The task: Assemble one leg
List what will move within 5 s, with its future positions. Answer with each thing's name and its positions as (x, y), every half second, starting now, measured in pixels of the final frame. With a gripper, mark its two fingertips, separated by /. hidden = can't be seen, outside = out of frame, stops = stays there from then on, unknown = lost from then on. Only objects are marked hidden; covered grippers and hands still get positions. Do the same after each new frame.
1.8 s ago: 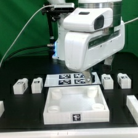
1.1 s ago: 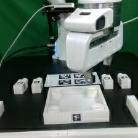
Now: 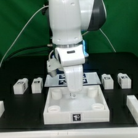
white square tabletop: (76, 103) (77, 103) (78, 103) (81, 104) (92, 109) (102, 114) (103, 115) stops
robot gripper: (74, 98)/(72, 85) (72, 95)/(72, 88) (72, 93)/(72, 90) (74, 94)/(74, 91) (85, 97)/(85, 94) (94, 102)/(94, 98) (95, 103)/(94, 98) (96, 107)/(93, 94) (95, 109)/(92, 93) (96, 99)/(95, 85) (108, 84)/(120, 74)

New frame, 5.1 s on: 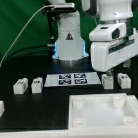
white table leg with tags: (124, 81) (124, 81) (124, 81) (124, 81) (124, 81) (124, 81) (125, 81) (126, 80) (126, 80) (125, 70) (123, 60)
robot gripper: (111, 81)/(126, 72) (110, 80)/(137, 75) (117, 79)/(137, 76) (117, 78)/(137, 76) (116, 79)/(137, 77) (116, 81)/(137, 80) (119, 83)/(137, 82) (123, 83)/(134, 82) (123, 83)/(133, 82) (121, 73)/(132, 71) (118, 61)/(131, 59)

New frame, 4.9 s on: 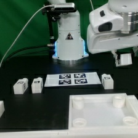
white table leg with tags: (123, 60) (121, 61) (123, 57) (126, 73) (130, 88) (131, 99) (131, 104) (130, 107) stops
robot gripper: (119, 62)/(132, 60) (115, 55)/(129, 52) (114, 44)/(132, 40) (117, 60)/(134, 56) (120, 75)/(137, 72) (122, 85)/(137, 82) (122, 90)/(137, 87) (121, 93)/(137, 90) (116, 96)/(137, 91) (113, 96)/(137, 91) (117, 94)/(137, 88)

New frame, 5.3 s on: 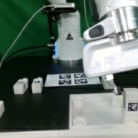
robot gripper: (120, 93)/(137, 87) (115, 97)/(137, 91) (113, 98)/(137, 93) (113, 98)/(137, 94) (110, 102)/(137, 100) (116, 101)/(137, 101) (120, 98)/(135, 104) (122, 96)/(135, 107) (122, 94)/(137, 109) (119, 97)/(137, 104) (121, 103)/(137, 104)

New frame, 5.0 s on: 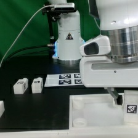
robot gripper: (121, 103)/(137, 104) (122, 101)/(136, 107) (126, 100)/(134, 109) (126, 101)/(134, 108) (123, 103)/(136, 106) (121, 104)/(137, 103) (120, 102)/(136, 106) (122, 100)/(132, 108) (122, 98)/(131, 110) (121, 99)/(136, 109) (124, 101)/(137, 105)

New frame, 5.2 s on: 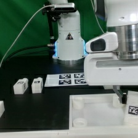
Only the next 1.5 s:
white table leg with tags: (133, 110) (129, 110) (131, 110) (130, 110)
robot gripper: (125, 102)/(137, 103) (120, 100)/(136, 107) (128, 100)/(132, 110) (129, 102)/(130, 112)

